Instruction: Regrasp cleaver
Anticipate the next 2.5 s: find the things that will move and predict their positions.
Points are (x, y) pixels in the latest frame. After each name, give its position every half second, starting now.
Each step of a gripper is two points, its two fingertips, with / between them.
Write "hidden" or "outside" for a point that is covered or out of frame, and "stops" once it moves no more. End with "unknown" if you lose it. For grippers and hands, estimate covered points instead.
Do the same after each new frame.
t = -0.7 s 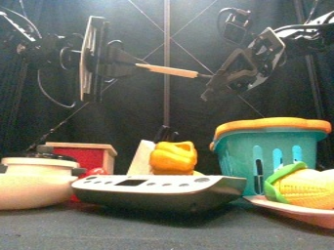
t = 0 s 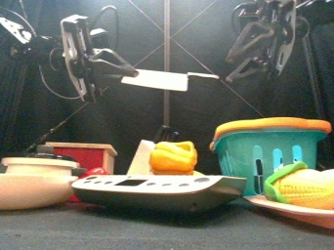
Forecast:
toy cleaver: (163, 80) (159, 88) (159, 87) (160, 85) (162, 87) (168, 88)
left gripper: (137, 73)/(135, 76) (135, 82)/(133, 82) (134, 81)/(132, 81) (135, 80)/(133, 80) (137, 81)/(135, 81) (142, 83)/(140, 82)
right gripper: (228, 61)/(228, 80) (255, 49)/(255, 57) (245, 60)/(244, 57) (224, 67)/(222, 71) (213, 72)/(212, 87) (207, 97)/(209, 82)

